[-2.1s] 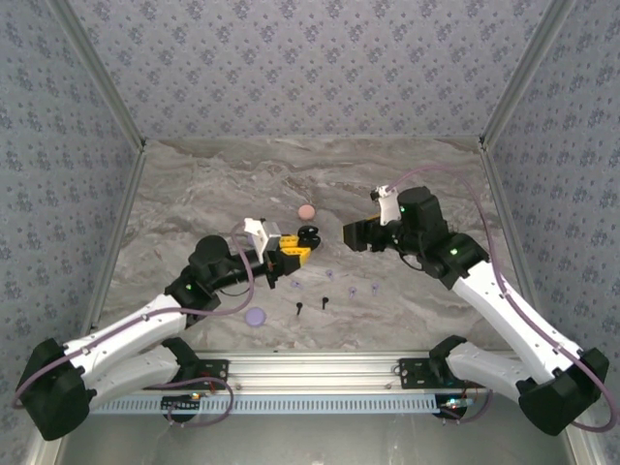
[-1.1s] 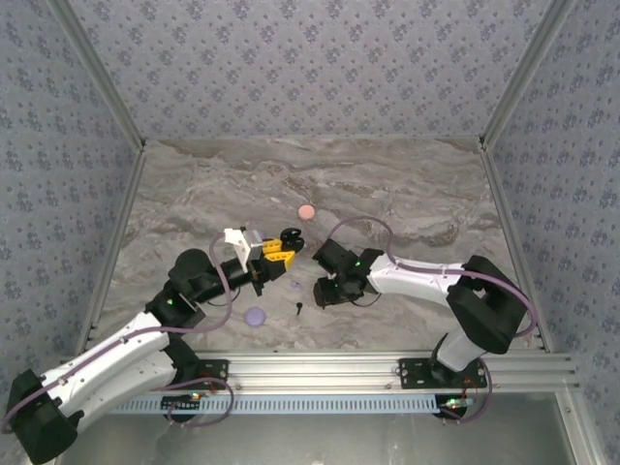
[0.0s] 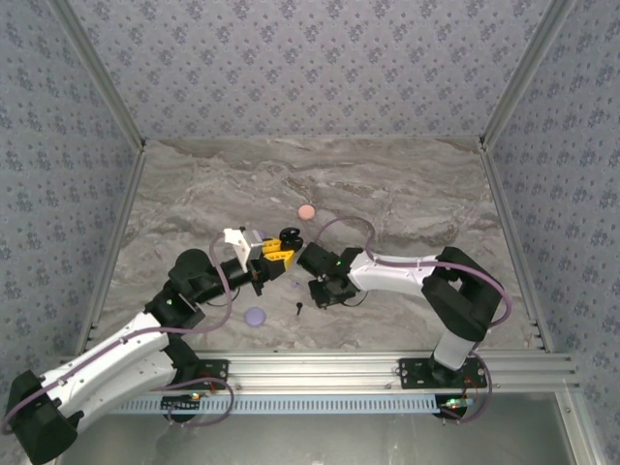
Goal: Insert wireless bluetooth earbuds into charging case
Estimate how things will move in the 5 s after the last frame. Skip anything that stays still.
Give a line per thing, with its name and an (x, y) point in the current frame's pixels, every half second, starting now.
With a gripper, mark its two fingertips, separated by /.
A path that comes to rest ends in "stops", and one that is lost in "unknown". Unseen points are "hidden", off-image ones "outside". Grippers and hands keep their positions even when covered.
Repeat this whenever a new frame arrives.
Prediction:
black charging case: (291, 239) (299, 242) (309, 244) (311, 242) (311, 242) (311, 242) (311, 242) (296, 230) (259, 220) (245, 224) (246, 224)
robot's left gripper: (288, 244)/(291, 249) (294, 245)/(297, 249) (307, 250)/(310, 255) (309, 246)/(312, 250) (309, 246)/(312, 250) (309, 246)/(312, 250) (310, 246)/(312, 251) (295, 235)/(298, 238) (258, 226)/(263, 227) (243, 229)/(248, 230) (245, 230)/(250, 231)
robot's right gripper: (323, 298)/(329, 296) (341, 245)/(347, 244) (329, 220)/(335, 218) (319, 225)/(325, 223) (316, 230)/(322, 228) (315, 234)/(321, 232) (312, 238)/(326, 233) (325, 245)/(350, 237) (310, 297)/(328, 291) (292, 304)/(306, 298) (297, 306)/(307, 301)

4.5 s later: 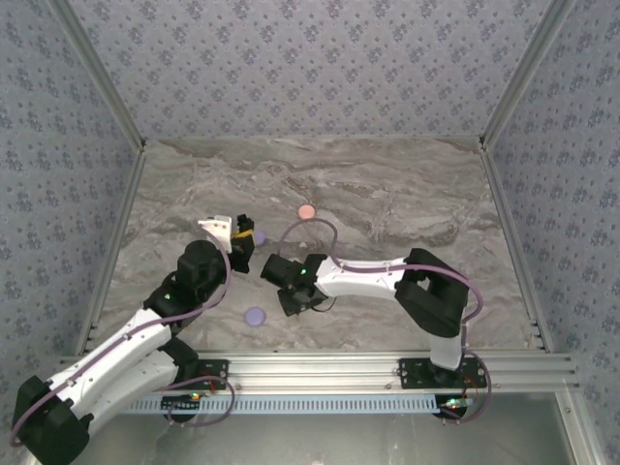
black charging case: (245, 224) (246, 224) (255, 227) (276, 233) (300, 248) (305, 248) stops
black earbud: hidden hidden hidden (289, 237) (303, 250) hidden hidden hidden hidden hidden hidden
robot's left gripper: (243, 229)/(248, 230) (245, 230)/(250, 231) (247, 231)/(252, 232) (269, 234)/(273, 236) (298, 252)/(300, 257) (302, 252)/(304, 257) stops
robot's right gripper: (292, 304)/(306, 298) (297, 306)/(307, 301) (299, 302)/(304, 299) (319, 248)/(324, 245) (323, 226)/(328, 222) (309, 235)/(314, 230) (305, 239)/(309, 234) (302, 243)/(307, 237) (300, 247)/(308, 237) (307, 236)/(329, 213) (295, 252)/(313, 231)

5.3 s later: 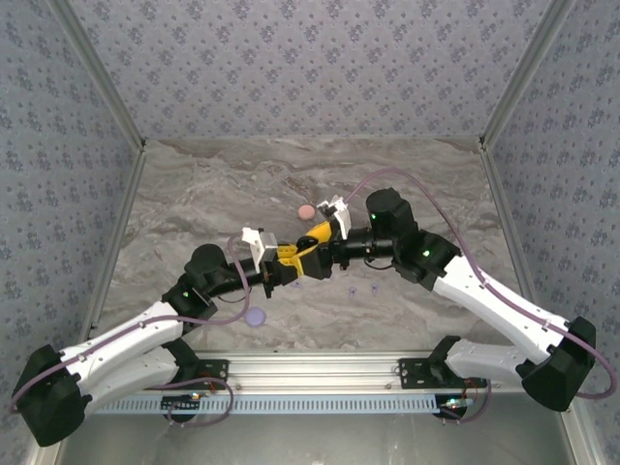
black charging case: (307, 247) (307, 251) (304, 232) (311, 235) (316, 237) (316, 238) (316, 238) (316, 238) (316, 238) (316, 238) hidden
robot's left gripper: (305, 252)/(307, 257) (304, 251)/(307, 255) (301, 233)/(305, 236) (310, 232)/(314, 233) (314, 238)/(323, 240) (298, 232)/(314, 235) (242, 220)/(267, 218) (209, 237)/(233, 226) (207, 241)/(231, 229) (210, 241)/(233, 230) (241, 223)/(258, 220)
robot's right gripper: (293, 257)/(307, 236) (303, 257)/(320, 234) (344, 233)/(375, 227) (357, 243)/(388, 242) (359, 247)/(390, 247) (349, 260)/(380, 256) (297, 303)/(324, 280) (246, 326)/(267, 299) (250, 327)/(267, 307) (257, 318)/(268, 305) (281, 271)/(292, 257)

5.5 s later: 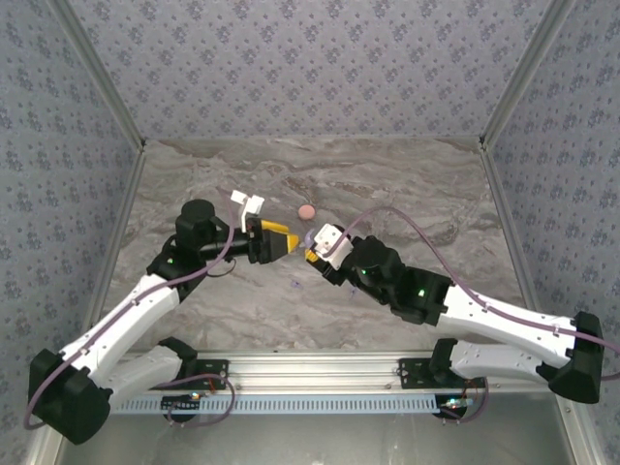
robot's left gripper: (288, 228)/(298, 236) (312, 234)/(317, 239) (319, 236)/(322, 239) (320, 235)/(323, 238) (320, 234)/(324, 239) (321, 236)/(324, 238) (316, 233)/(318, 236) (317, 233)/(318, 236) (317, 233)/(318, 236) (313, 234)/(315, 237) (300, 236)/(302, 240)
robot's right gripper: (311, 246)/(324, 231) (315, 245)/(326, 229) (315, 245)/(326, 229) (317, 243)/(329, 228) (321, 242)/(333, 226) (318, 246)/(336, 224) (340, 241)/(368, 211) (330, 234)/(354, 212) (332, 219)/(357, 200) (347, 211)/(373, 197) (369, 253)/(396, 251)

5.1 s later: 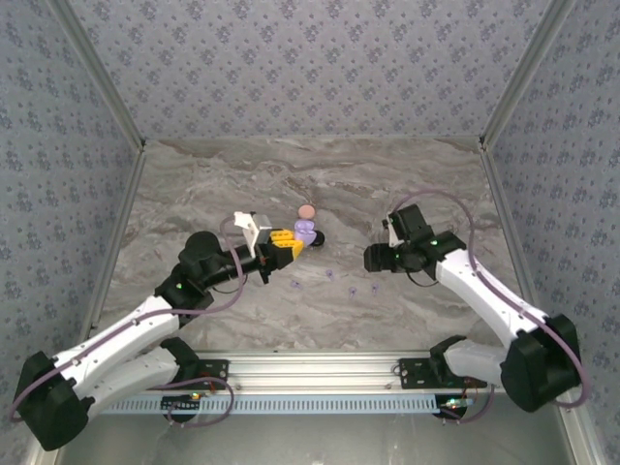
purple earbud: (375, 289) hidden hidden hidden hidden hidden hidden (312, 232) stops
robot's right gripper: (372, 260)/(396, 260) (372, 284)/(390, 282) (371, 287)/(382, 285) (370, 280)/(376, 279) (351, 226)/(357, 225) (324, 219)/(329, 218) (315, 217)/(321, 216) (314, 219)/(320, 218) (312, 224)/(319, 223) (307, 229)/(320, 225) (344, 224)/(365, 222)

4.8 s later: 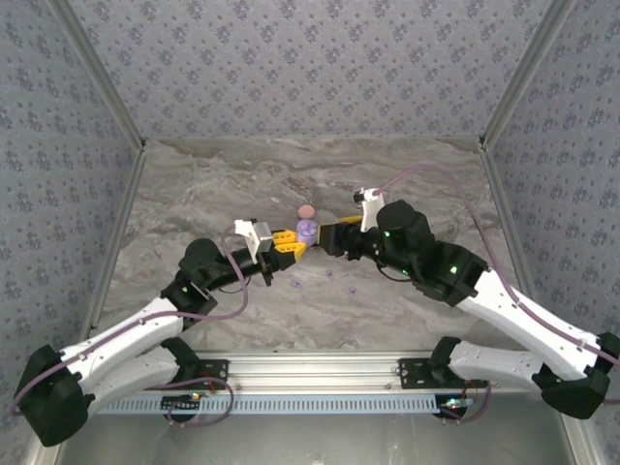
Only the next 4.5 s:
purple earbud: (353, 292) hidden hidden hidden hidden hidden hidden hidden (313, 231) (312, 232)
robot's left gripper: (301, 236)/(303, 240) (294, 236)/(296, 241) (294, 236)/(296, 240) (294, 236)/(296, 240) (294, 236)/(296, 240) (295, 237)/(297, 241) (308, 241)/(310, 245) (314, 240)/(316, 244) stops
robot's right gripper: (321, 225)/(342, 220) (363, 259)/(379, 259) (350, 282)/(363, 281) (348, 288)/(358, 286) (349, 285)/(355, 284) (347, 253)/(353, 251) (337, 226)/(343, 222) (320, 222)/(326, 217) (317, 223)/(323, 218) (316, 227)/(322, 222)

